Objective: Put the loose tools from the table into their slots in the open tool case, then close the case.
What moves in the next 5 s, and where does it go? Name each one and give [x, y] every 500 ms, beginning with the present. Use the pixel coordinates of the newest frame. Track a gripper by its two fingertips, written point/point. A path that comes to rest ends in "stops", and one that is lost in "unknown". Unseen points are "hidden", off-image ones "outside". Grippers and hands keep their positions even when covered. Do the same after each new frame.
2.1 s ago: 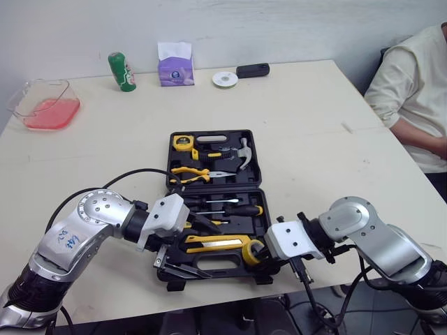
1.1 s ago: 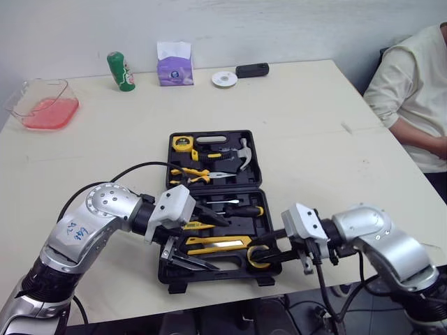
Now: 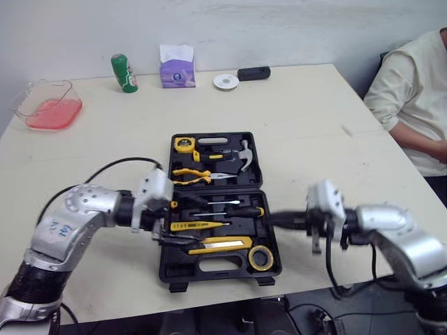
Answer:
black plastic tool case: [218, 209] [219, 209] [223, 213] [222, 216] [219, 216] [219, 216] [221, 205] [223, 194] [226, 182] [230, 205] [233, 211]
yellow tape roll: [261, 258] [262, 260] [268, 263] [268, 267] [265, 267] [265, 267] [269, 255] [271, 244] [267, 234] hidden hidden
left gripper: [203, 241]/[209, 204] [158, 195]/[157, 191] [170, 199]/[166, 192] [161, 195]/[150, 181] [180, 184]/[175, 182] [180, 184]/[175, 185] [180, 177]/[175, 181] [180, 172]/[175, 174] [180, 171]/[171, 160] [125, 206]/[104, 190] [139, 199]/[123, 187]
right gripper: [268, 221]/[268, 216] [273, 194]/[273, 191] [271, 192]/[274, 184] [287, 193]/[297, 174] [254, 168]/[256, 165] [249, 176]/[251, 171] [255, 172]/[257, 167] [261, 169]/[264, 162] [269, 164]/[278, 151] [322, 261]/[324, 223] [315, 277]/[316, 246]

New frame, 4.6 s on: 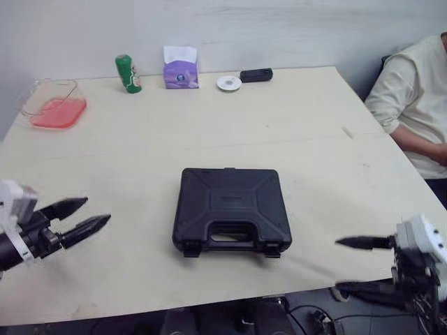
black plastic tool case: [231, 211] [233, 212] [235, 213] [241, 215] [249, 216] [252, 216] [249, 216] [246, 215] [247, 215] [245, 213] [242, 211]
left gripper: [111, 215]/[88, 198] [146, 195]/[132, 184] [180, 174]/[175, 169] [198, 178]/[197, 175] [232, 189]/[231, 186] [275, 200]/[274, 197] [290, 214]/[290, 211] [290, 216]/[290, 213] [292, 214]/[292, 211] [292, 212]/[292, 210] [285, 207]/[285, 204]
right gripper: [335, 285]/[335, 241] [311, 274]/[311, 248] [287, 263]/[288, 254] [284, 249]/[285, 246] [298, 248]/[298, 244] [305, 248]/[305, 244] [300, 235]/[301, 231] [297, 230]/[299, 226] [306, 244]/[307, 239] [300, 226]/[301, 222] [298, 226]/[299, 222]

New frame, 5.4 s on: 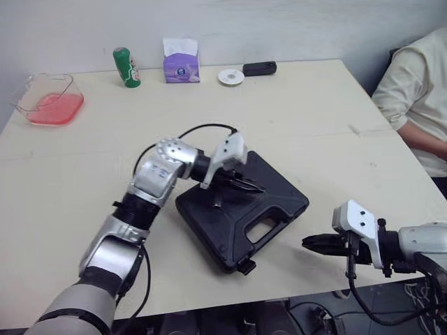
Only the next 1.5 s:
left gripper: [265, 191]/[264, 188] [233, 246]/[234, 244] [235, 245]/[237, 242] [228, 240]/[230, 232]
right gripper: [302, 245]/[302, 240] [268, 276]/[268, 271] [250, 268]/[250, 263] [272, 251]/[272, 239]

